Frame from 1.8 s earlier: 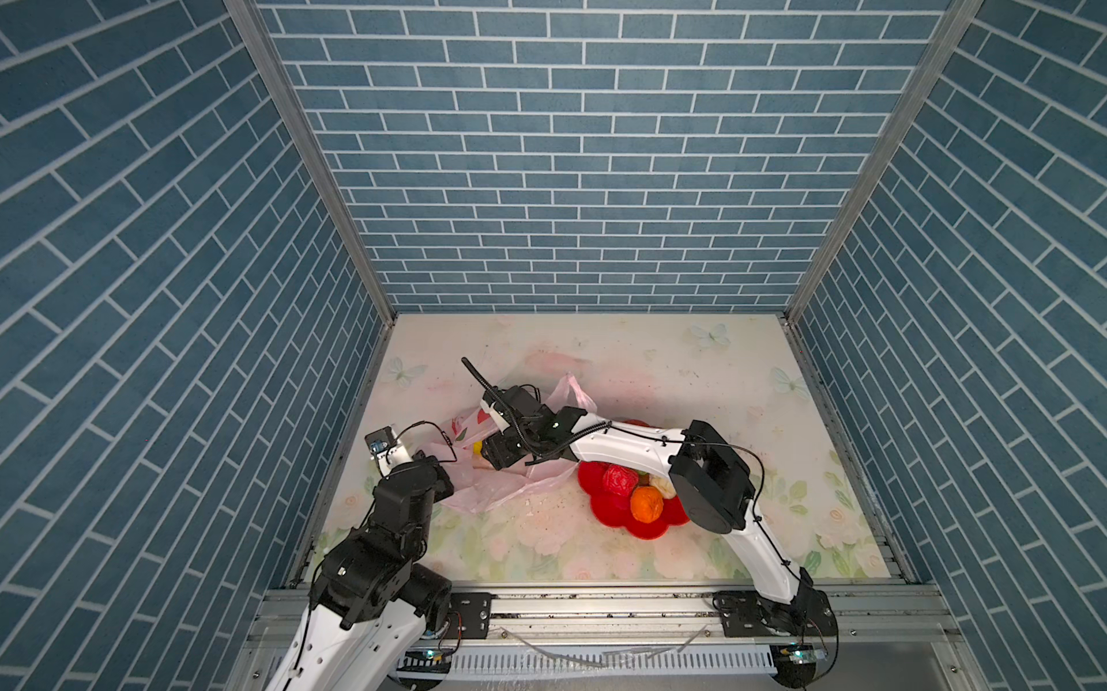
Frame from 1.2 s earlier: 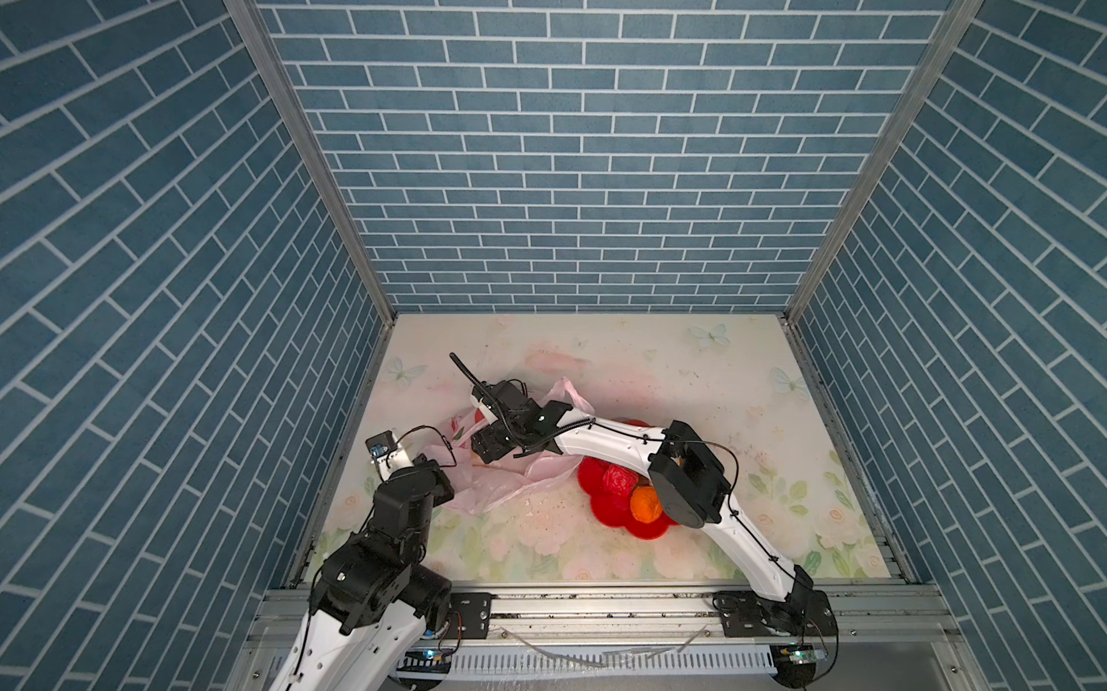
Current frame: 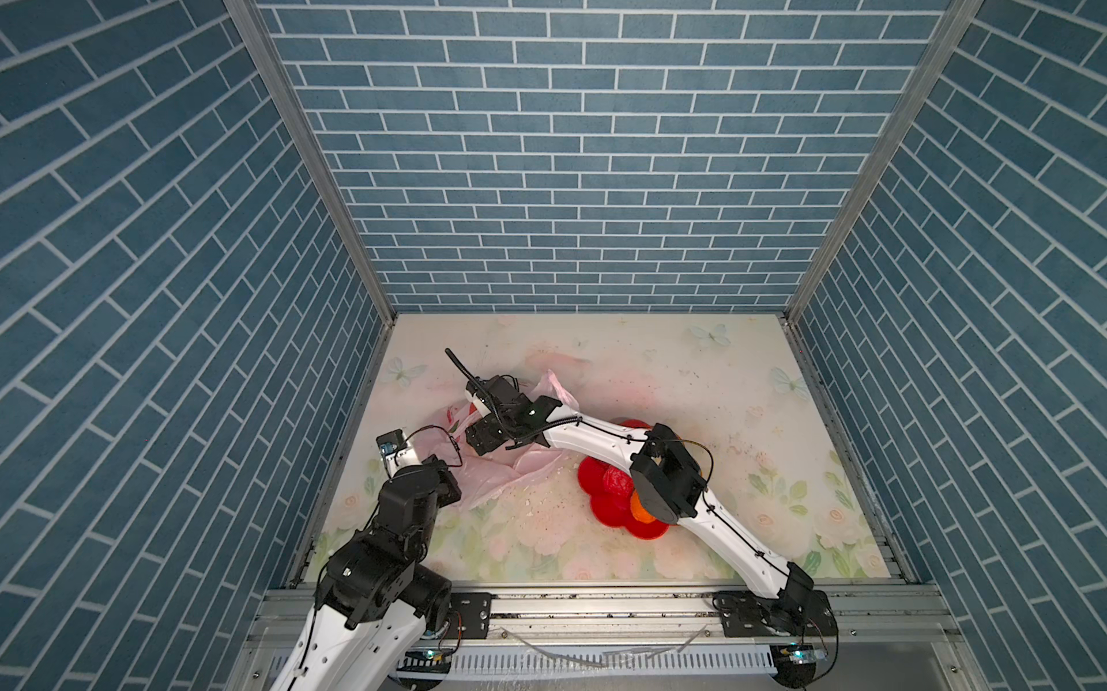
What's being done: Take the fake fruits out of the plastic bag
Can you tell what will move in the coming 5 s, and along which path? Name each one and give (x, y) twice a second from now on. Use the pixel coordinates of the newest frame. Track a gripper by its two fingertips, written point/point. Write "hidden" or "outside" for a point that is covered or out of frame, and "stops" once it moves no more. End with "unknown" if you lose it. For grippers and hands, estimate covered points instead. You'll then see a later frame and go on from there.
yellow fake fruit: hidden hidden hidden (487, 435) (493, 434) (509, 428) (554, 433) (599, 440) (618, 437) (616, 446) (616, 449)
pink plastic bag: (503, 441) (503, 439) (503, 439) (503, 436) (504, 431) (509, 419) (526, 398) (542, 379) (551, 373) stops
robot's left gripper: (435, 458)/(436, 458) (438, 458)/(438, 458) (439, 458)/(439, 458) (440, 453)/(440, 453) (443, 447)/(444, 446) (457, 426)/(459, 426) (468, 389)/(469, 388) (485, 363)/(486, 363) stops
robot's right gripper: (466, 440)/(492, 422) (469, 437)/(491, 422) (469, 436)/(486, 425) (483, 446)/(498, 434) (492, 453)/(508, 439) (508, 444)/(525, 429) (554, 450)/(572, 435) (599, 458)/(619, 445) (616, 450)/(636, 441) (615, 459)/(634, 451) (610, 462)/(633, 453)

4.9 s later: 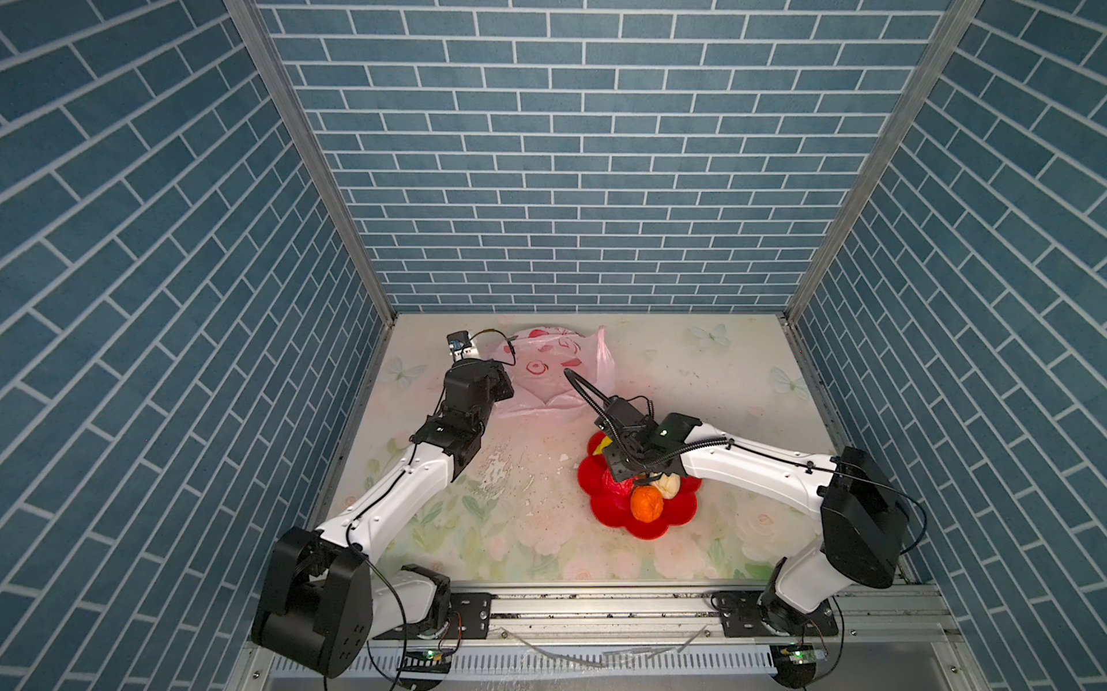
pink plastic bag: (552, 371) (552, 371) (552, 371) (553, 370) (565, 349) (569, 343) stops
robot's left gripper: (492, 361)/(492, 361) (492, 361)/(493, 361) (493, 361)/(493, 361) (500, 359)/(501, 359) (520, 339)/(521, 339) (513, 334)/(535, 326) (489, 324)/(530, 315) (443, 384)/(489, 374) (395, 447)/(444, 431) (400, 443)/(445, 431) (419, 419)/(462, 413)
robot's right gripper: (611, 462)/(633, 453) (610, 465)/(635, 455) (608, 464)/(637, 453) (616, 448)/(647, 439) (628, 440)/(663, 431) (637, 424)/(673, 419) (643, 408)/(680, 404) (676, 398)/(722, 397) (698, 406)/(746, 408) (712, 408)/(761, 413) (718, 410)/(767, 417)

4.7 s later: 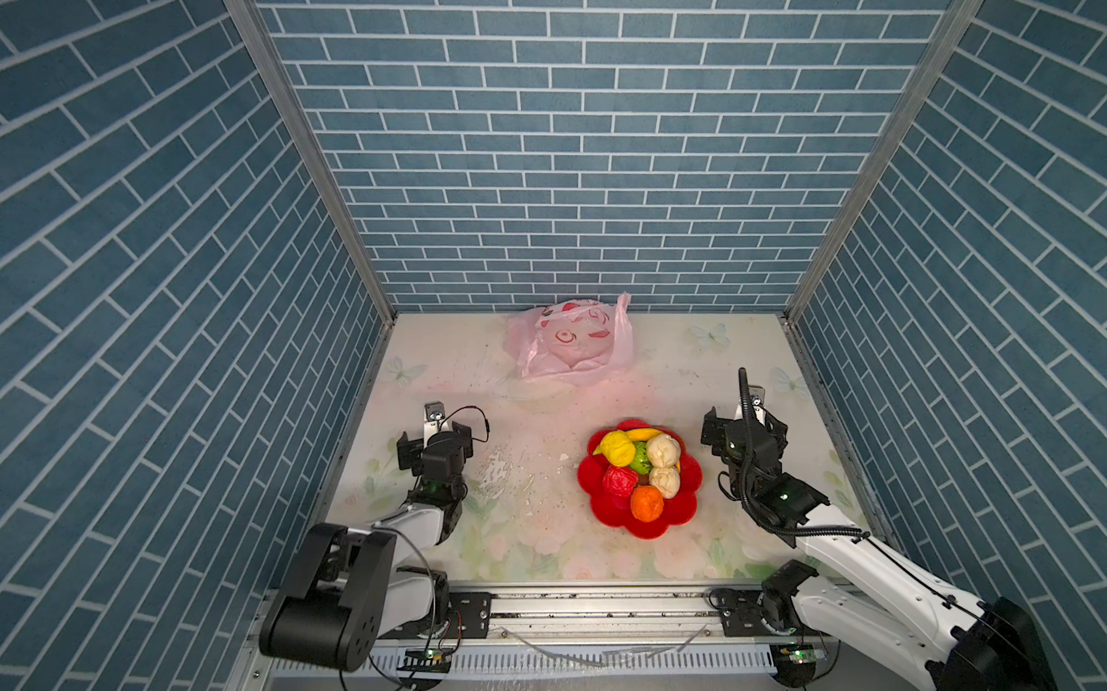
robot's left gripper: (407, 433)/(451, 424) (418, 415)/(461, 410) (422, 405)/(464, 401) stops
robot's right gripper: (715, 410)/(765, 416) (720, 409)/(769, 417) (740, 406)/(788, 416) (750, 410)/(796, 420) (745, 412)/(789, 419) stops

